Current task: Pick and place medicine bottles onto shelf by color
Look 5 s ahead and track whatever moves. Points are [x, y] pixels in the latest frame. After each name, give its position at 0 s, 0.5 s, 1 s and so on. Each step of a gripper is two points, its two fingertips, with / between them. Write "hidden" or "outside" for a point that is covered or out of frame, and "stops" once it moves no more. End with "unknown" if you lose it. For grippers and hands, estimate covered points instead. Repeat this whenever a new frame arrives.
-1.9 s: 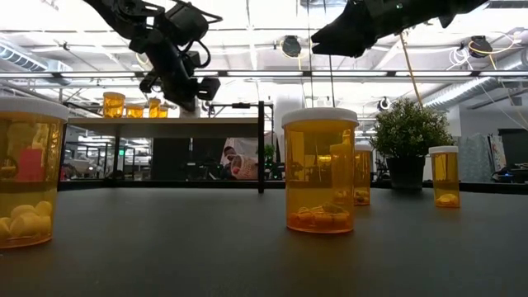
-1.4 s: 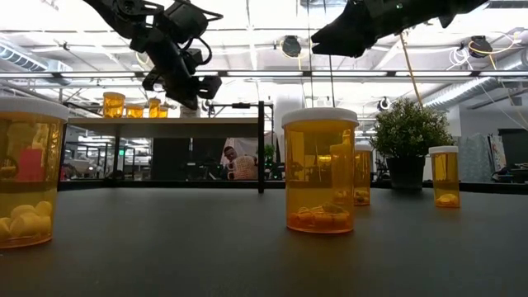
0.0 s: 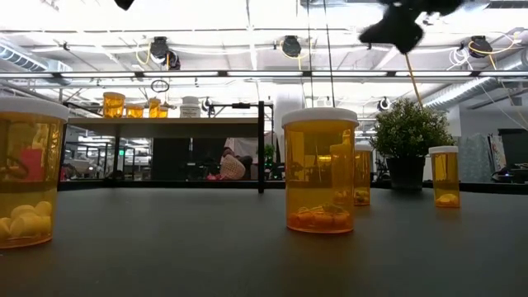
white melatonin bottle with blue label: hidden hidden hidden hidden hidden hidden [490, 49] [416, 11] [379, 1] hidden hidden
left gripper: [126, 10]/[128, 3] [145, 19]/[145, 12] [159, 25]/[158, 19] [159, 25]/[158, 18] [159, 26]/[158, 19] [160, 24]/[159, 17] [164, 19]/[162, 14] [170, 14]/[166, 10] [174, 10]/[170, 6] outside outside

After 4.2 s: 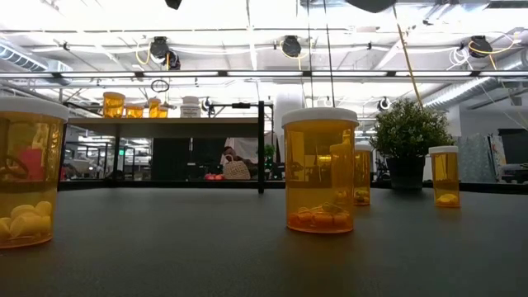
white melatonin bottle with blue label: [371, 1] hidden [279, 1] hidden hidden hidden hidden hidden hidden [239, 2] [252, 3]
left gripper: [177, 9]/[172, 6] outside [212, 15]/[207, 11] [216, 20]/[211, 16] [222, 24]/[216, 21] [224, 25]/[218, 22] [217, 19]/[212, 16] outside outside [257, 1]/[248, 0] [271, 4]/[261, 4]

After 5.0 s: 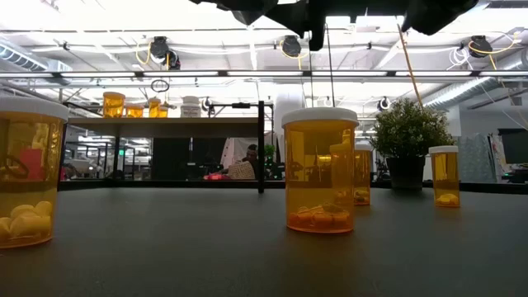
white melatonin bottle with blue label: [252, 3] [255, 4] [264, 21] [273, 26] [276, 22] [274, 23] [273, 23] [269, 17] [264, 8] [261, 2] hidden
left gripper: [271, 4]/[261, 4] [272, 1]/[261, 2] outside outside [269, 2]/[262, 23] [275, 2]/[268, 19] [281, 6]/[274, 18] outside outside outside outside
right gripper: [264, 0]/[258, 12] [265, 1]/[259, 11] [267, 19]/[265, 27] [278, 18]/[275, 28] [283, 13]/[279, 23] [281, 15]/[277, 25] [279, 15]/[276, 25] [275, 11]/[273, 20] [271, 4]/[268, 12] [272, 0]/[269, 4] [279, 0]/[274, 0]

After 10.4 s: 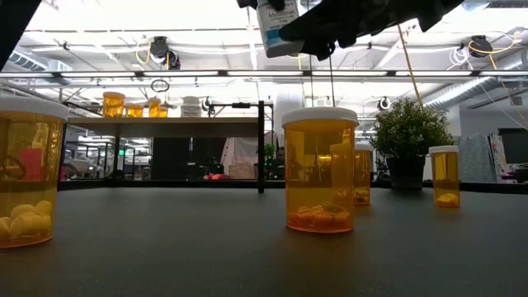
white melatonin bottle with blue label: [279, 21] [245, 15] [210, 8] [198, 30] [187, 52] [178, 70] [178, 77] [181, 84] [185, 92] [182, 95] [179, 99]
left gripper: [280, 11]/[257, 8] [244, 7]/[232, 4] [206, 2]/[205, 0] [196, 26]/[196, 22] [185, 50]/[186, 45] [176, 69]/[178, 64] [176, 75]/[179, 68] [180, 83]/[182, 75] [184, 91]/[185, 82] [182, 96]/[182, 86] [179, 100]/[180, 91]
right gripper: [278, 33]/[277, 41] [282, 25]/[276, 41] [287, 21]/[278, 40] stops

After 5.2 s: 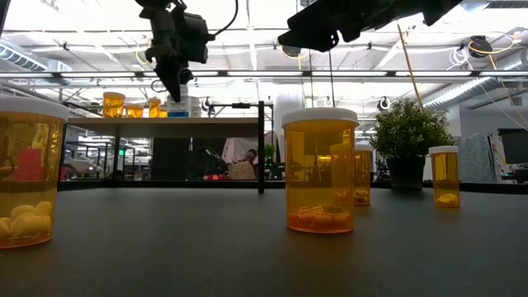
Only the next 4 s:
left gripper: [178, 102]/[179, 92] [179, 102]/[180, 93] [178, 103]/[180, 94] [180, 103]/[181, 95] [179, 92]/[186, 89] [173, 44]/[169, 25] [179, 26]/[176, 11] [189, 17]/[191, 12] [202, 37]/[204, 31]

